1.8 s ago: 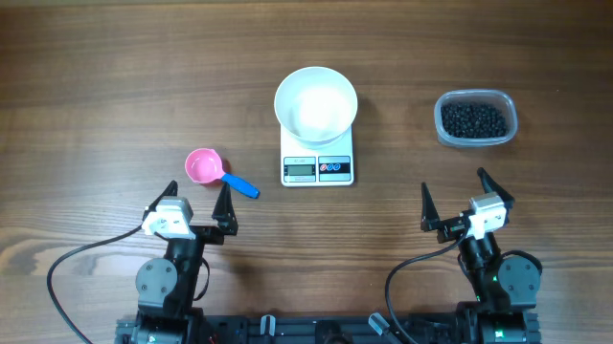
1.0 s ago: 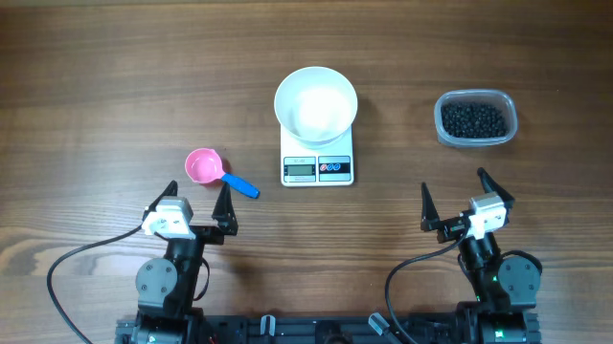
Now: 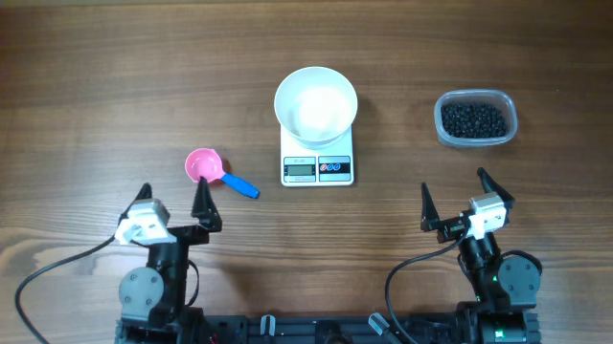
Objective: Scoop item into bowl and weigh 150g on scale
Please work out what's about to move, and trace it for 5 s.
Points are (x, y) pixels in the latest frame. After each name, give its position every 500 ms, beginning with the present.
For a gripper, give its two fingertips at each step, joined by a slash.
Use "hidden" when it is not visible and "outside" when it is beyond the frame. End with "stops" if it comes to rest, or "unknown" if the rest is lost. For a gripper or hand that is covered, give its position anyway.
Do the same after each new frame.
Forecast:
pink scoop with blue handle: (216, 172) (216, 172) (216, 172) (215, 172) (214, 171) (214, 169) (214, 164) (214, 159) (216, 156) stops
robot's left gripper: (149, 184)/(201, 178) (129, 173)/(181, 153) (188, 161)/(232, 145) (180, 194)/(210, 156) (190, 189)/(208, 163) (199, 180)/(199, 180) (200, 160)/(200, 160) (191, 157)/(191, 157) (198, 170)/(198, 169) (200, 167)/(200, 167) (202, 168)/(202, 167)
robot's right gripper: (424, 184)/(477, 170) (424, 184)/(477, 170) (424, 184)/(477, 170) (424, 184)/(477, 170) (424, 184)/(477, 170) (424, 184)/(477, 170) (424, 184)/(477, 170) (424, 184)/(477, 170) (430, 183)/(485, 168) (381, 230)/(414, 189) (389, 221)/(417, 186)

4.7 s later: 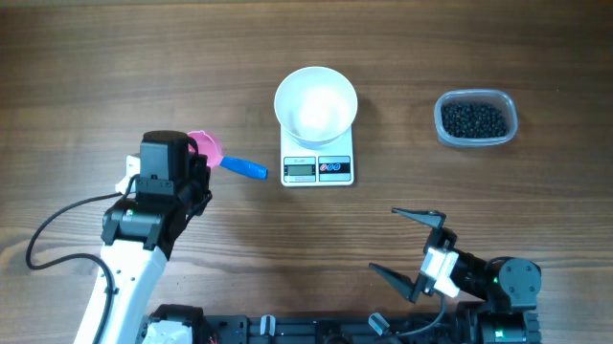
pink scoop with blue handle: (218, 155) (219, 156) (235, 151) (261, 152) (279, 153) (290, 153) (294, 153) (298, 152) (318, 147) (377, 156) (425, 157)
robot's left gripper: (200, 167)/(200, 167) (202, 168)/(202, 167) (217, 165)/(217, 164) (246, 155)/(246, 155) (267, 159)/(267, 159) (282, 157)/(282, 157) (283, 160)/(283, 160) (282, 162)/(282, 162) (277, 183)/(285, 141) (239, 153)/(263, 117) (231, 156)/(258, 120)
robot's right gripper: (371, 262)/(392, 211) (403, 202)/(427, 181) (383, 179)/(395, 173) (350, 181)/(364, 170) (324, 177)/(341, 169) (302, 171)/(312, 168) (305, 167)/(310, 165) (308, 166)/(308, 166) (322, 161)/(323, 161) (397, 172)/(398, 172) (430, 174)/(431, 174)

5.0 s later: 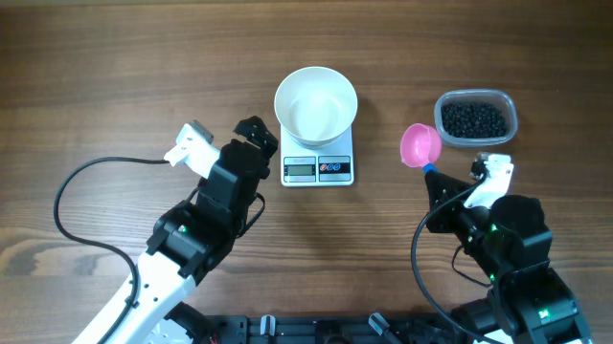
pink scoop with blue handle: (425, 157) (454, 152) (483, 139) (494, 125) (508, 120) (497, 120) (492, 116) (488, 110) stops
robot's left gripper: (231, 156)/(258, 120) (232, 157)/(260, 120) (231, 157)/(259, 120) (231, 157)/(259, 120) (231, 157)/(259, 121) (252, 141)/(271, 130) (309, 164)/(309, 164) (325, 172)/(325, 172) (322, 165)/(322, 165) stops
robot's right gripper: (430, 174)/(431, 174) (456, 170)/(457, 170) (481, 159)/(482, 159) (500, 133)/(501, 133) (508, 129)/(509, 130) (500, 130)/(501, 130) (493, 128)/(494, 128) (489, 119)/(491, 119) stops

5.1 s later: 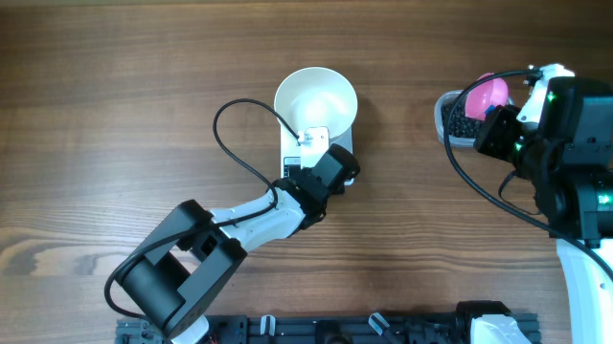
pink scoop with blue handle: (488, 106) (488, 104) (488, 103) (489, 101) (489, 99) (487, 101) (483, 103) (481, 106) (473, 110) (465, 114) (464, 116)
robot's left gripper: (324, 164)/(324, 164) (325, 166)/(325, 166) (330, 167)/(330, 167) (315, 155)/(317, 155) (271, 134)/(277, 133) (243, 148)/(293, 142) (225, 130)/(274, 145) (229, 143)/(273, 169) stops
robot's right gripper: (490, 116)/(491, 116) (490, 114)/(492, 114) (490, 114)/(492, 114) (490, 114)/(492, 114) (491, 109)/(493, 109) (487, 112)/(488, 112) (484, 115)/(485, 115) (483, 117)/(484, 117) (480, 121)/(482, 121) (468, 128)/(469, 128) (468, 128)/(469, 128)

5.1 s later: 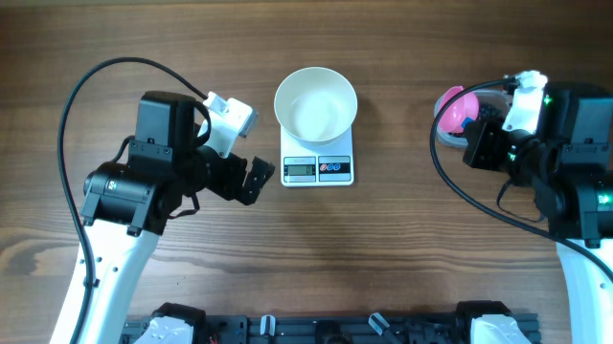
pink scoop with blue handle: (464, 116) (464, 116) (464, 115) (465, 113) (466, 110) (466, 109) (466, 109) (466, 112) (466, 113) (472, 114) (486, 117)
robot's left gripper: (228, 143)/(272, 170) (228, 143)/(272, 170) (228, 143)/(272, 170) (228, 143)/(272, 170) (228, 143)/(272, 170) (225, 172)/(268, 196) (222, 170)/(265, 196) (217, 148)/(259, 187) stops
robot's right gripper: (468, 128)/(469, 128) (468, 128)/(469, 128) (468, 127)/(469, 127) (471, 122)/(472, 122) (471, 122)/(472, 122) (471, 121)/(472, 121) (471, 120)/(472, 120) (471, 124)/(472, 124) (471, 124)/(472, 125) (470, 130)/(472, 130) (491, 132)/(492, 132)

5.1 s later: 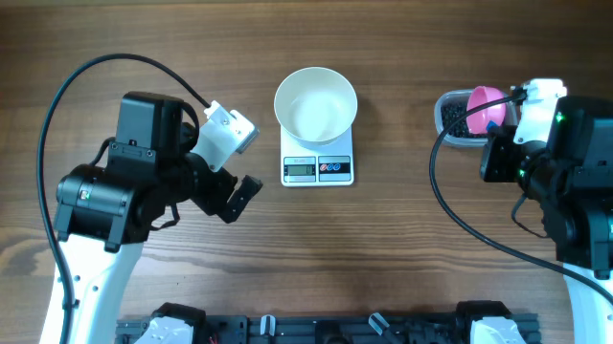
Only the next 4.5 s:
pink scoop with blue handle: (488, 118) (500, 97) (505, 88) hidden hidden hidden hidden hidden (481, 118) (484, 118)
robot's right gripper: (491, 132)/(493, 132) (500, 111)/(502, 111) (505, 101)/(506, 101) (492, 117)/(494, 117) (491, 111)/(492, 111) (500, 114)/(501, 114) (488, 117)/(489, 116) (474, 123)/(475, 123) (485, 125)/(486, 125) (483, 124)/(484, 125)

